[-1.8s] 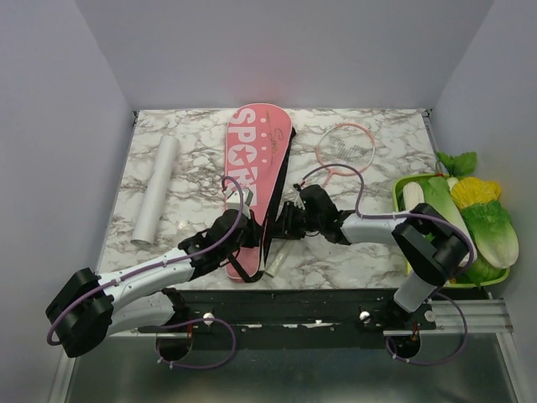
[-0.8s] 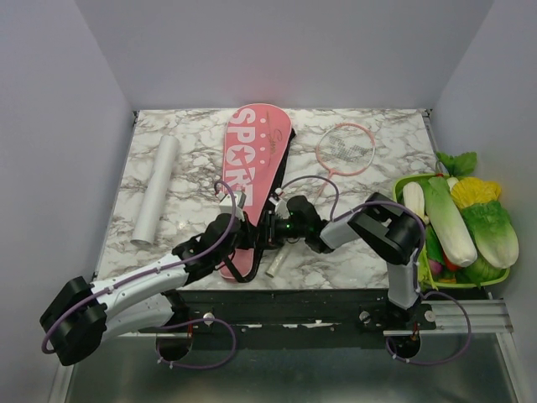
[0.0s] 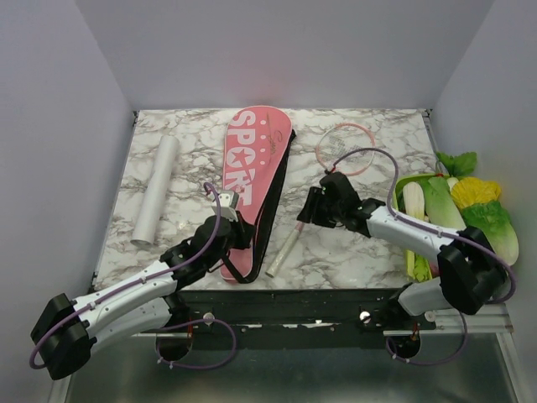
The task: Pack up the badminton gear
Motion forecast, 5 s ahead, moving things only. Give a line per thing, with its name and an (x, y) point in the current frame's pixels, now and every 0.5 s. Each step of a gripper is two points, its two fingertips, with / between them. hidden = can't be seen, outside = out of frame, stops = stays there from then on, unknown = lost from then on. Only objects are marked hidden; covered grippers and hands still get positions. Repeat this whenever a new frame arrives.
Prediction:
pink badminton racket: (320, 194) (320, 194) (320, 194) (320, 194) (328, 203) (338, 221) (328, 242) (323, 251) (324, 259) (314, 251) (288, 217)
robot's right gripper: (299, 217)/(312, 220) (316, 180)/(330, 185) (318, 187)/(332, 192) (321, 190)/(325, 192) (332, 197)/(332, 197) (340, 221)/(340, 221) (327, 242)/(327, 242) (323, 246)/(323, 246) (330, 258)/(330, 258) (310, 245)/(310, 245) (274, 201)/(274, 201)

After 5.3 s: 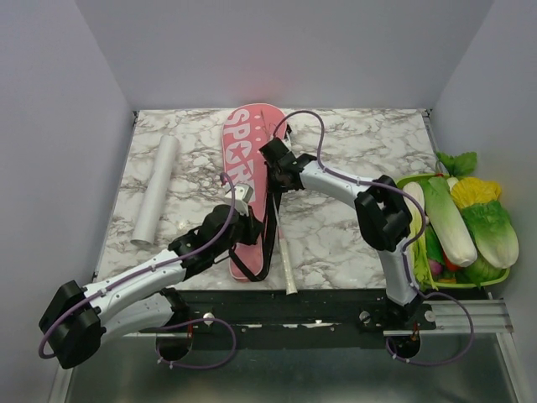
pink racket bag: (252, 181) (248, 182) (243, 185) (243, 187) (243, 190) (243, 191) (243, 191) (242, 191) (242, 192) (241, 196) (241, 201)
pink badminton racket: (272, 196) (266, 186) (260, 191) (259, 194) (257, 196) (257, 199) (253, 196) hidden hidden hidden hidden
robot's left gripper: (265, 224)/(265, 224) (270, 225)/(270, 225) (269, 225)/(269, 225) (269, 233)/(269, 233) (268, 235)/(268, 235) (267, 236)/(267, 236) (267, 238)/(267, 238) (267, 239)/(267, 239) (267, 238)/(267, 238) (263, 247)/(263, 247) (266, 256)/(266, 256)
robot's right gripper: (273, 190)/(273, 190) (262, 176)/(268, 176) (283, 192)/(295, 192) (291, 251)/(300, 249) (284, 259)/(292, 258) (278, 265)/(284, 265) (273, 259)/(273, 259) (256, 260)/(256, 260) (256, 256)/(263, 256) (279, 212)/(292, 215) (269, 164)/(283, 170)

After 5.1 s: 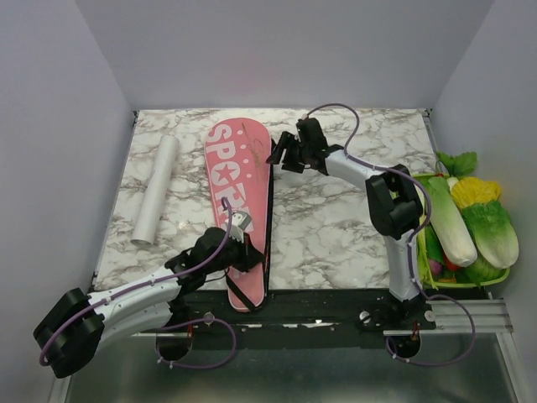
pink racket bag: (242, 202) (242, 204) (244, 206) (273, 202) (294, 200) (303, 192) (302, 185) (295, 185) (293, 185) (288, 184) (278, 177)
robot's left gripper: (266, 256)/(266, 256) (268, 258)/(268, 258) (268, 259)/(268, 259) (279, 255)/(280, 256) (311, 270)/(311, 270) (283, 250)/(283, 250) (256, 228)/(256, 228) (258, 222)/(258, 222) (287, 199)/(287, 199) (274, 200)/(274, 200) (254, 195)/(254, 195)
robot's right gripper: (268, 161)/(282, 167) (265, 158)/(278, 164) (268, 162)/(268, 162) (316, 169)/(316, 169) (337, 176)/(337, 176) (348, 189)/(348, 189) (345, 199)/(353, 211) (352, 194)/(366, 203) (357, 196)/(372, 202) (356, 195)/(371, 200) (349, 194)/(362, 197)

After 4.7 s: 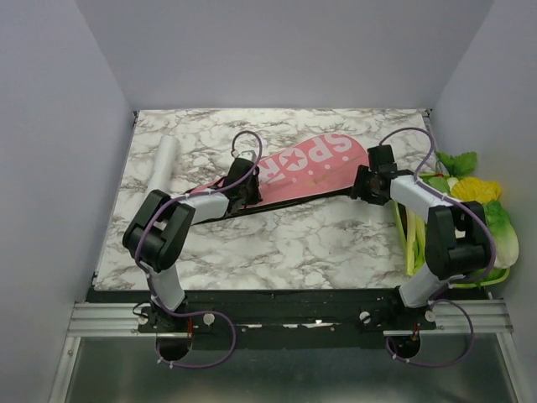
pink racket bag: (281, 179) (275, 175) (274, 175) (274, 175) (274, 175) (275, 175) (261, 186) (283, 177) (315, 169) (315, 170) (319, 172)
white shuttlecock tube: (155, 191) (155, 191) (155, 191) (155, 191) (154, 191) (154, 191) (131, 189) (114, 187) stops
robot's left gripper: (260, 195)/(260, 195) (254, 195)/(254, 195) (254, 196)/(254, 196) (254, 196)/(254, 196) (254, 197)/(254, 197) (255, 198)/(255, 198) (258, 199)/(258, 199) (257, 194)/(260, 194) (221, 197)/(231, 196) (202, 206)/(216, 204) (215, 206)/(215, 206)
robot's right gripper: (355, 197)/(370, 201) (344, 196)/(356, 198) (344, 194)/(349, 195) (346, 195)/(346, 195) (342, 195)/(342, 195) (302, 202)/(302, 202) (253, 221)/(253, 221) (285, 208)/(285, 208) (320, 195)/(320, 195) (324, 198)/(324, 198) (323, 202)/(323, 202)

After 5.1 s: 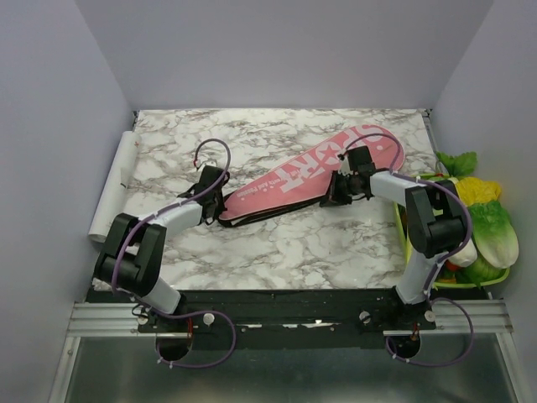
pink racket bag: (320, 172) (326, 180) (331, 188) (340, 191) (347, 191) (348, 191) (349, 191) (348, 191) (348, 191) (343, 185) (334, 178)
robot's left gripper: (218, 207)/(218, 207) (227, 218)/(227, 218) (235, 234)/(235, 234) (247, 246)/(247, 246) (252, 255)/(269, 258) (249, 258)/(267, 263) (260, 259)/(260, 259) (262, 259)/(262, 259) (259, 259)/(259, 259) (247, 235)/(247, 235) (234, 204)/(239, 204)
robot's right gripper: (320, 205)/(320, 205) (274, 231)/(274, 231) (248, 251)/(248, 251) (270, 266)/(270, 266) (288, 266)/(288, 266) (290, 267)/(290, 267) (291, 268)/(291, 268) (271, 280)/(271, 280) (257, 280)/(259, 279) (269, 251)/(285, 247) (279, 196)/(305, 192)

